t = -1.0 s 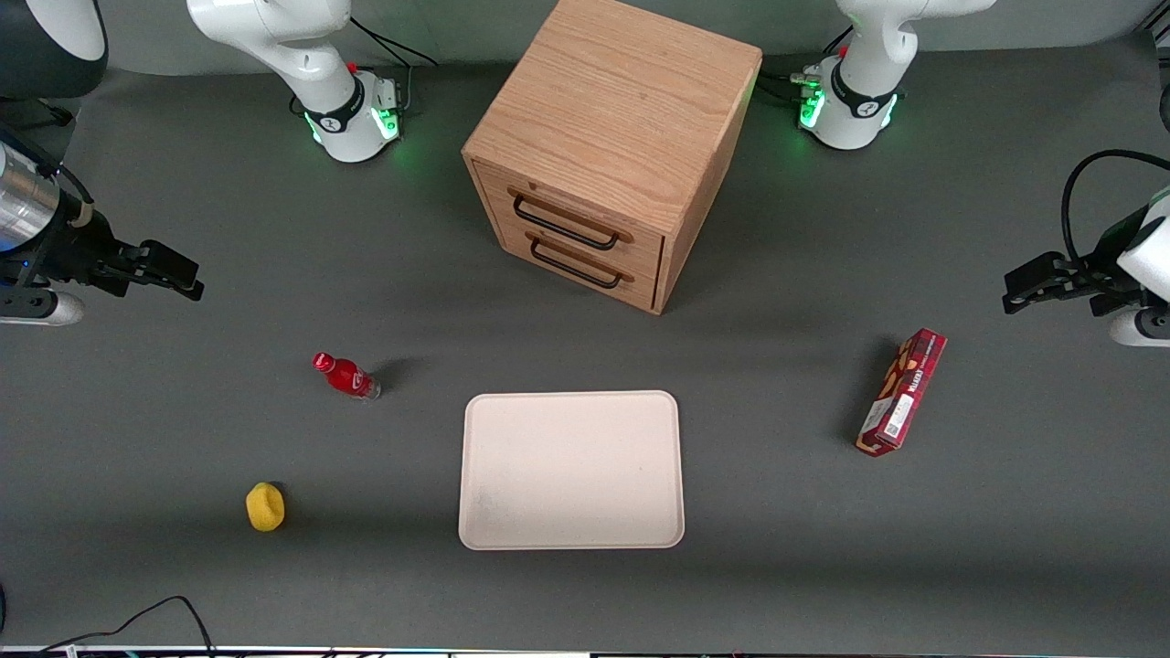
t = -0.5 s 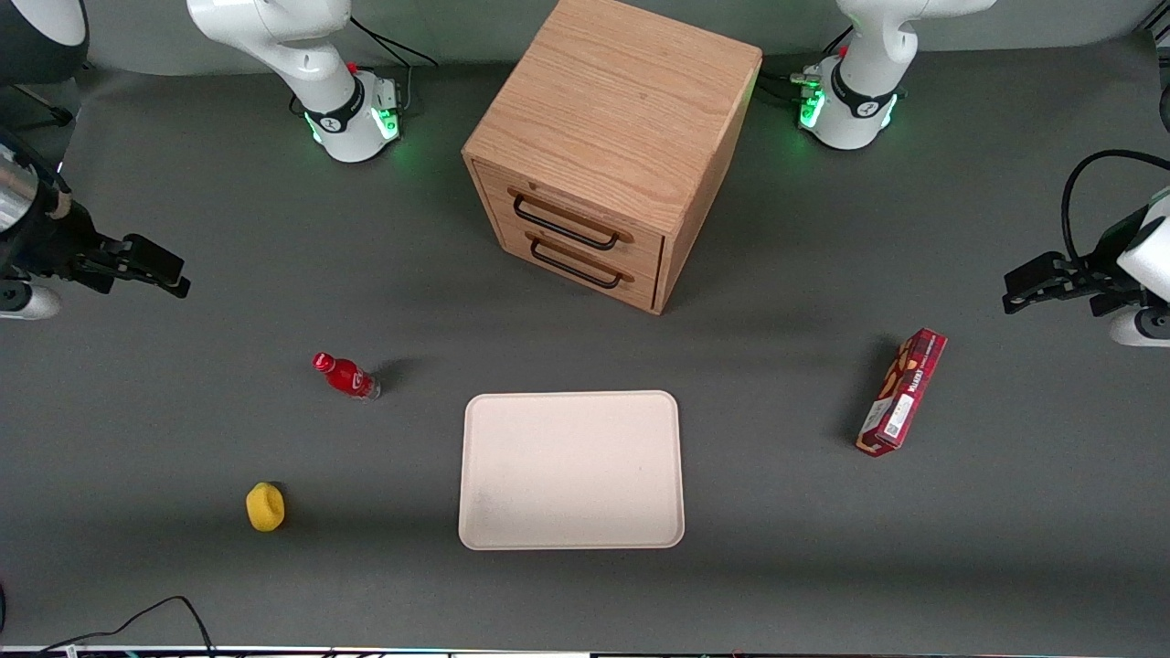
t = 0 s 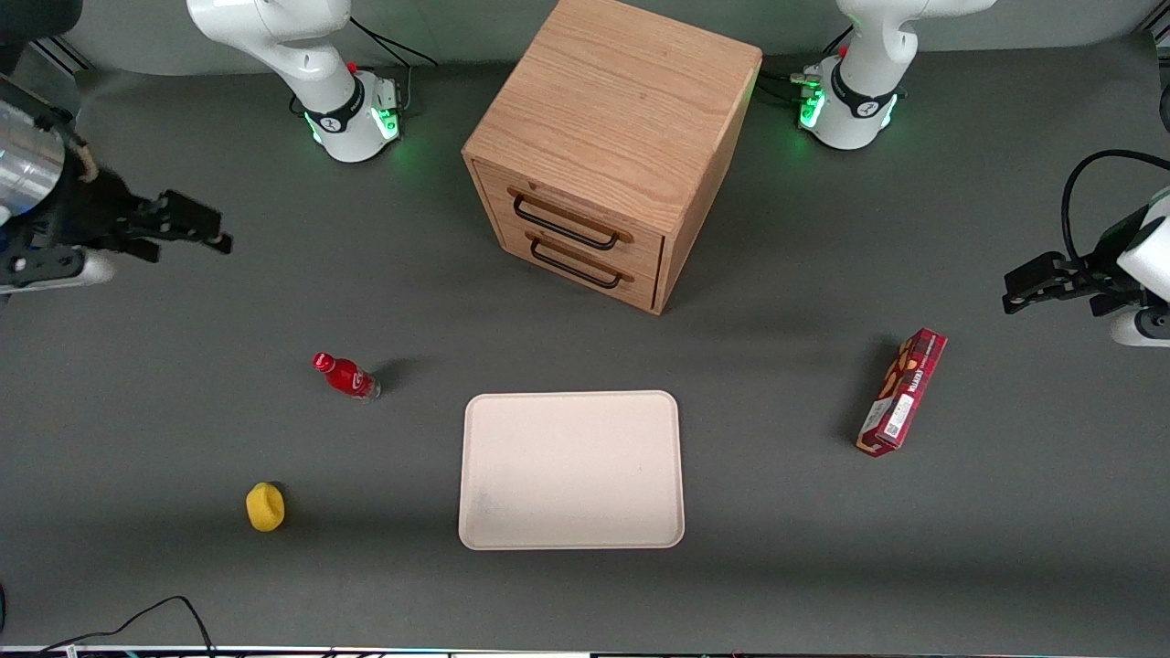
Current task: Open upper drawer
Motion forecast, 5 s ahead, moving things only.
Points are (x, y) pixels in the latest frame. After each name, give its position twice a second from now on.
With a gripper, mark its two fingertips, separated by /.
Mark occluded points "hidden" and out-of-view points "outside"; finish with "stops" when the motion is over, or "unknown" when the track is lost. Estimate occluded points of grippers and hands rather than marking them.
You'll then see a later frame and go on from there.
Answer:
wooden upper drawer with black handle: (605, 148) (605, 148) (605, 148) (605, 148) (605, 148) (605, 148) (604, 150) (584, 188) (572, 211) (555, 244) (540, 275)
gripper: (157, 257)/(224, 250) (314, 246)/(365, 198) (437, 244)/(465, 183) (509, 272)/(531, 215) (535, 277)/(556, 223) (544, 276)/(564, 223) (547, 283)/(567, 232) (528, 323)/(550, 273) (512, 352)/(536, 302) (495, 385)/(519, 334) (460, 414)/(483, 361)

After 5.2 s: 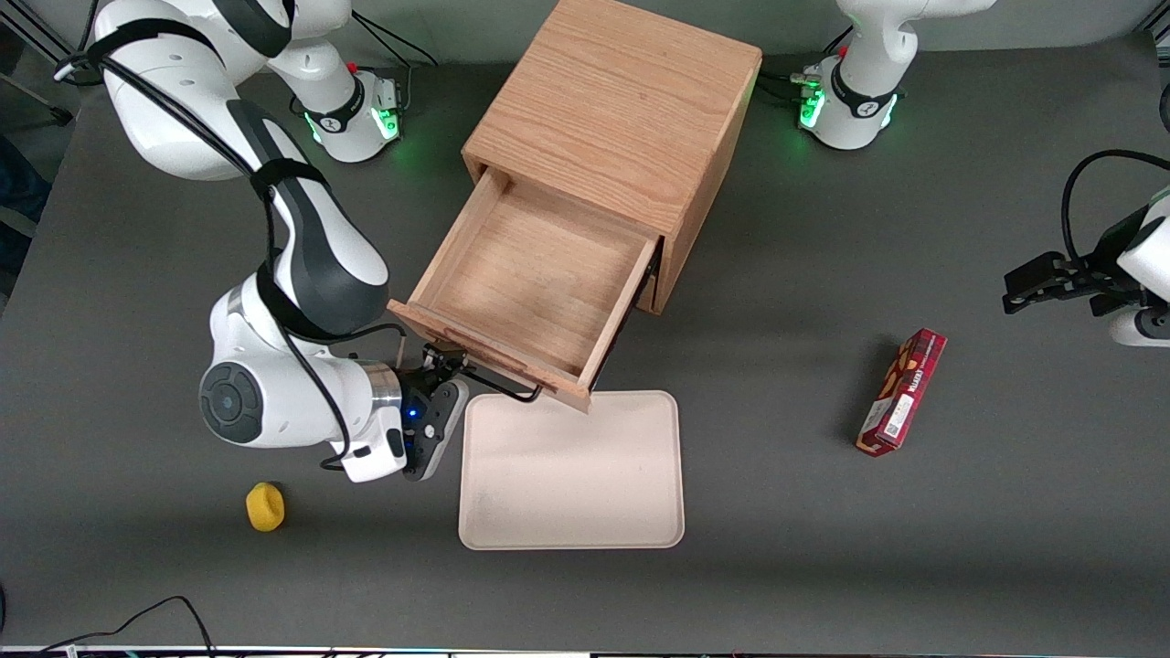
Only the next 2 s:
gripper: (446, 424)/(471, 370) (409, 424)/(444, 360) (280, 316)/(350, 281) (141, 258)/(216, 253) (131, 252)/(200, 257)

